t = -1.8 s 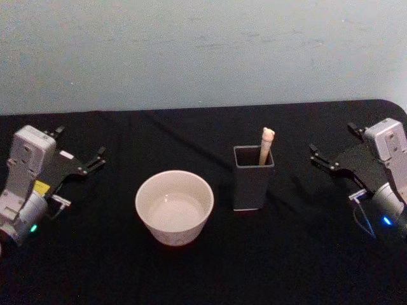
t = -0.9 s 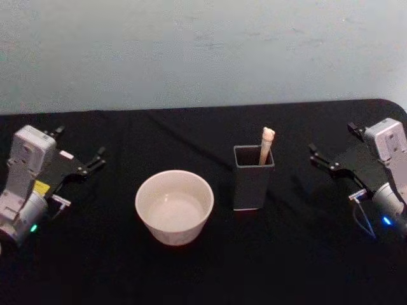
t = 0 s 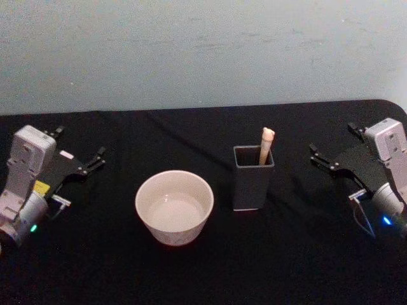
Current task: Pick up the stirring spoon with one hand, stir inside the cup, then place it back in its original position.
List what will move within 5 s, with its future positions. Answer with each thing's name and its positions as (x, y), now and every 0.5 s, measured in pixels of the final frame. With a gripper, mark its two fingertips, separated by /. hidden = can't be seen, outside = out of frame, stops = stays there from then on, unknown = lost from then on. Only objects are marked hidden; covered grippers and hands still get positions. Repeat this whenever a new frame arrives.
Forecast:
metal spoon with beige handle: (261, 165) (261, 165) (261, 165) (261, 165) (261, 165) (261, 165) (261, 165) (260, 161) (251, 142) (235, 115) (204, 126)
robot's right gripper: (315, 147)/(351, 127) (306, 152)/(341, 133) (275, 162)/(304, 143) (251, 147)/(279, 128) (245, 144)/(272, 125) (247, 142)/(270, 126) (254, 137)/(264, 131) (256, 135)/(263, 131) (260, 101)/(266, 96) (251, 63)/(258, 57) (192, 95)/(198, 88)

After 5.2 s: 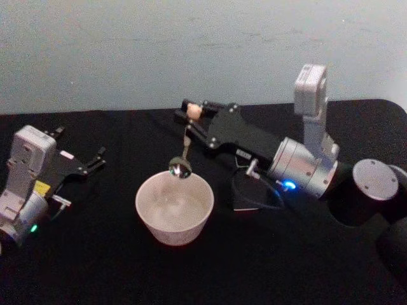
metal spoon with beige handle: (187, 141) (179, 169) (177, 179) (187, 181) (185, 190) (176, 196) (180, 181) (190, 183) (186, 193) (172, 190) (182, 181)
robot's right gripper: (179, 114)/(185, 107) (168, 145)/(173, 137) (165, 156)/(170, 148) (174, 157)/(179, 149) (181, 179)/(185, 171) (164, 177)/(168, 169) (171, 154)/(176, 146) (183, 158)/(188, 150) (175, 180)/(180, 171) (160, 166)/(165, 158) (170, 156)/(176, 148)

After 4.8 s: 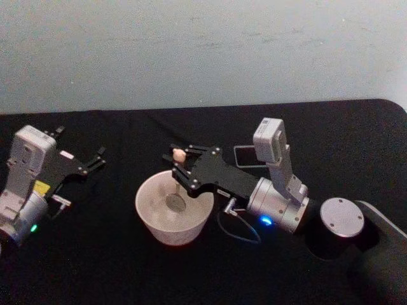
metal spoon with beige handle: (177, 180) (189, 181) (184, 181) (179, 181) (181, 186) (188, 193) (183, 196) (173, 189) (178, 181) (179, 180) (180, 178)
robot's right gripper: (167, 157)/(173, 150) (180, 158)/(185, 150) (176, 178)/(181, 171) (162, 163)/(168, 156) (172, 154)/(178, 147) (188, 158)/(193, 151) (170, 180)/(176, 172) (162, 161)/(168, 154) (169, 157)/(175, 150) (169, 156)/(175, 149) (169, 153)/(175, 146)

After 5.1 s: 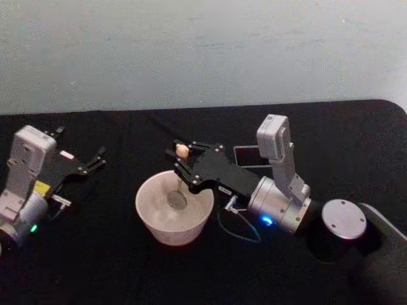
metal spoon with beige handle: (180, 177) (187, 151) (223, 112) (246, 121) (259, 133) (255, 150) (253, 163) (254, 166) stops
robot's right gripper: (170, 152)/(176, 145) (179, 122)/(186, 115) (221, 80)/(228, 73) (252, 82)/(261, 75) (253, 102)/(261, 96) (249, 122)/(256, 118) (251, 134)/(259, 131) (252, 138)/(260, 135) (250, 138)/(261, 133) (241, 141)/(268, 129) (240, 132)/(275, 117)

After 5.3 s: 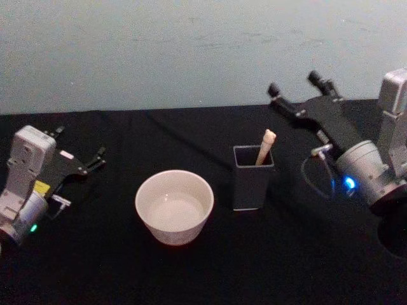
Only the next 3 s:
robot's right gripper: (276, 87)/(315, 75) (293, 134)/(331, 122) (288, 151)/(324, 138) stops

